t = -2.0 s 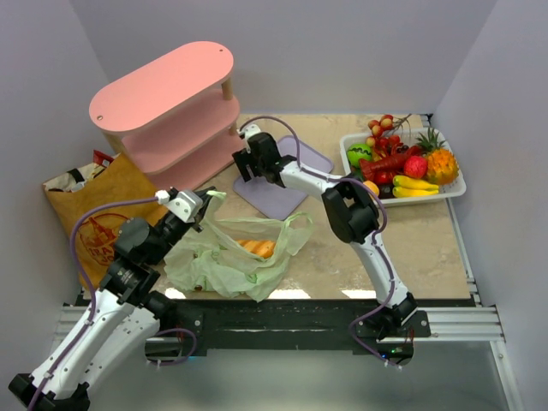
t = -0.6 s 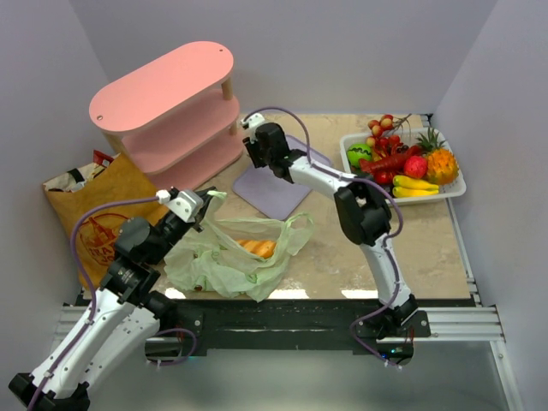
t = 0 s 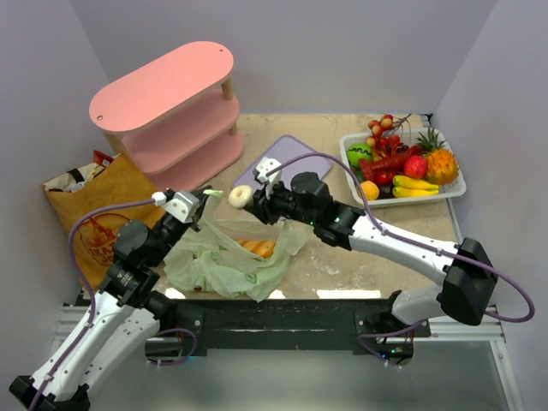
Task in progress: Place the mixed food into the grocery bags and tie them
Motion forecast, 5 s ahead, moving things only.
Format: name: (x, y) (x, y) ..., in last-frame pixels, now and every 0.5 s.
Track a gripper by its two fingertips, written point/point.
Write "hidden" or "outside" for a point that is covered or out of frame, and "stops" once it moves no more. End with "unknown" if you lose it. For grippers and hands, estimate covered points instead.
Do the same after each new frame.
green avocado-print plastic bag: (235, 253) (235, 253) (233, 255) (231, 254) (231, 254) (238, 247) (262, 240) (261, 232) stops
white donut: (241, 197) (252, 234) (250, 240) (259, 248) (259, 249) hidden hidden hidden hidden hidden hidden
red apple: (415, 167) (415, 167) (415, 167) (415, 167) (415, 167) (415, 167) (415, 167) (415, 167) hidden (415, 167) (403, 169)
robot's left gripper: (211, 186)/(211, 186) (213, 187)/(213, 187) (213, 187)/(213, 187) (213, 187)/(213, 187) (214, 187)/(214, 187) (212, 181)/(212, 181) (206, 171)/(206, 171) (225, 179)/(225, 179) stops
robot's right gripper: (246, 206)/(250, 199) (257, 244)/(260, 238) (242, 259)/(254, 232) (267, 239)/(290, 222) (271, 245)/(293, 234) (288, 200)/(289, 199) (321, 202)/(337, 196) (328, 191)/(364, 183) (383, 153)/(415, 160) (405, 161)/(432, 169) (410, 157)/(427, 163)

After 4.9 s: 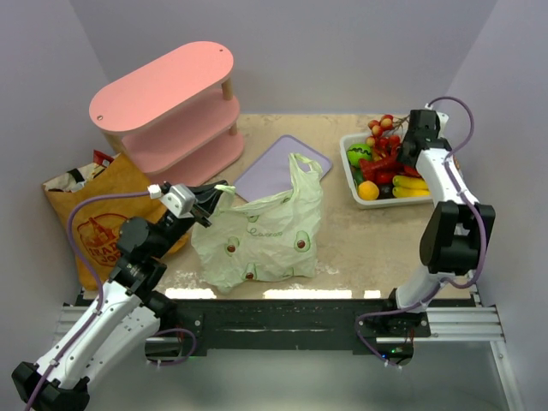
red apple: (415, 167) (306, 182) (259, 194) (256, 206) (253, 218) (251, 228) (250, 237) hidden hidden hidden hidden
robot's left gripper: (226, 181)/(226, 181) (220, 179)/(220, 179) (209, 176)/(209, 176) (212, 178)/(212, 178) stops
robot's right gripper: (409, 161)/(426, 166) (296, 149)/(311, 142) (247, 222)/(254, 208) (235, 191)/(246, 177) (250, 222)/(257, 207) (246, 247)/(251, 233) (248, 235)/(261, 208) (333, 161)/(364, 155) (365, 175)/(383, 176) (359, 186)/(383, 188) (365, 179)/(384, 181)

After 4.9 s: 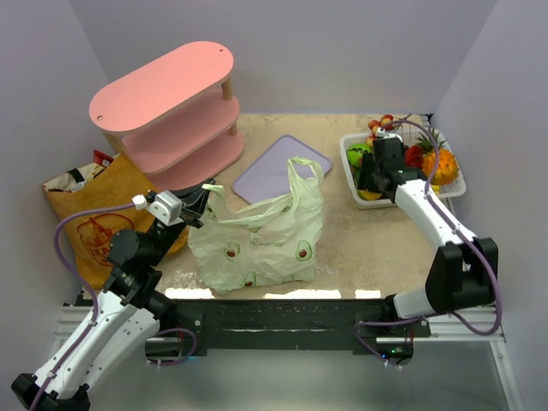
green avocado-print plastic bag: (259, 236) (259, 236) (257, 236) (256, 234) (256, 229) (256, 228) (255, 228) (257, 228) (257, 225) (266, 213) (289, 225)
orange fruit: (370, 190) (286, 194) (233, 222) (222, 209) (227, 199) (230, 193) hidden hidden hidden hidden (292, 212)
robot's left gripper: (213, 178)/(213, 178) (215, 179)/(215, 179) (215, 179)/(215, 179) (214, 179)/(214, 179) (214, 179)/(214, 179) (214, 179)/(214, 179) (215, 179)/(215, 179) (215, 179)/(215, 179) (213, 177)/(213, 177) (176, 162)/(176, 162) (224, 198)/(224, 198)
robot's right gripper: (364, 184)/(382, 186) (291, 166)/(306, 157) (231, 224)/(238, 208) (216, 215)/(225, 201) (222, 198)/(233, 188) (231, 210)/(245, 200) (255, 180)/(280, 162) (273, 166)/(299, 154) (290, 160)/(291, 160) (333, 121)/(334, 121) (332, 197)/(353, 193)

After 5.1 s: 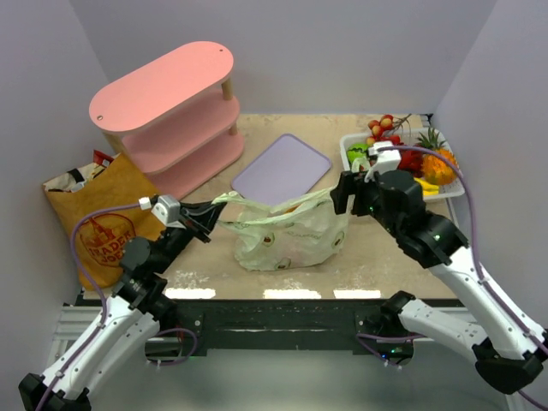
green avocado-print plastic bag: (293, 228) (292, 223) (292, 223) (292, 223) (293, 222) (296, 216) (296, 218) (295, 220) stops
robot's left gripper: (225, 199)/(225, 199) (219, 188)/(240, 214) (221, 165)/(244, 191) (230, 170)/(247, 201) (231, 172)/(248, 204) (245, 168)/(258, 198) (261, 166)/(268, 195) (270, 183)/(270, 183) (265, 185)/(265, 185) (262, 188)/(262, 188) (262, 190)/(262, 190)
robot's right gripper: (332, 191)/(360, 186) (285, 169)/(311, 151) (242, 181)/(270, 166) (222, 177)/(256, 165) (244, 167)/(249, 165) (262, 158)/(262, 157) (256, 171)/(256, 171) (257, 175)/(277, 155) (337, 136)/(365, 137) (341, 144)/(363, 153) (336, 130)/(354, 144)

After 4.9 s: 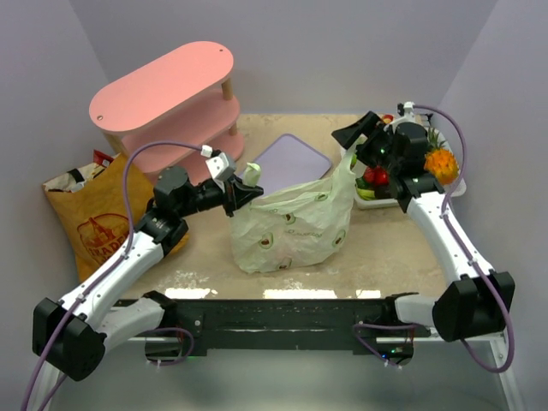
robot's left gripper: (263, 190)/(263, 190) (262, 194)/(262, 194) (262, 194)/(262, 194) (263, 195)/(263, 195) (264, 196)/(264, 196) (265, 197)/(265, 197) (266, 198)/(266, 198) stops
robot's right gripper: (335, 133)/(353, 146) (350, 106)/(366, 122) (347, 127)/(368, 132) (350, 145)/(375, 148) (348, 155)/(373, 160) (351, 170)/(374, 183) (359, 181)/(381, 200) (364, 179)/(386, 199) (372, 172)/(384, 196) (359, 171)/(364, 199) (347, 166)/(352, 194)

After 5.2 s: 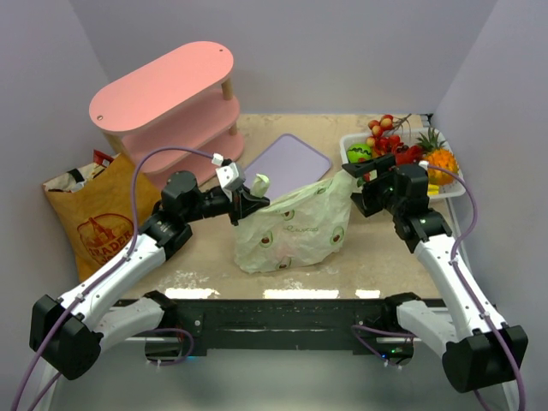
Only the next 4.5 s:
green avocado-print plastic bag: (295, 222) (295, 222) (296, 219) (295, 219) (292, 227) (290, 233) stops
robot's left gripper: (269, 201)/(269, 201) (269, 202)/(269, 202) (269, 202)/(269, 202) (268, 196)/(268, 196) (281, 186)/(281, 186) (278, 199)/(278, 199) (269, 194)/(275, 207) (265, 194)/(273, 212) (269, 199)/(272, 206) (270, 213)/(270, 213)
robot's right gripper: (345, 165)/(351, 193) (346, 166)/(356, 192) (347, 161)/(354, 172) (328, 147)/(329, 147) (307, 191)/(307, 191) (295, 202)/(295, 202) (288, 198)/(288, 197) (277, 197)/(277, 196) (277, 202)/(277, 202) (283, 203)/(285, 183)

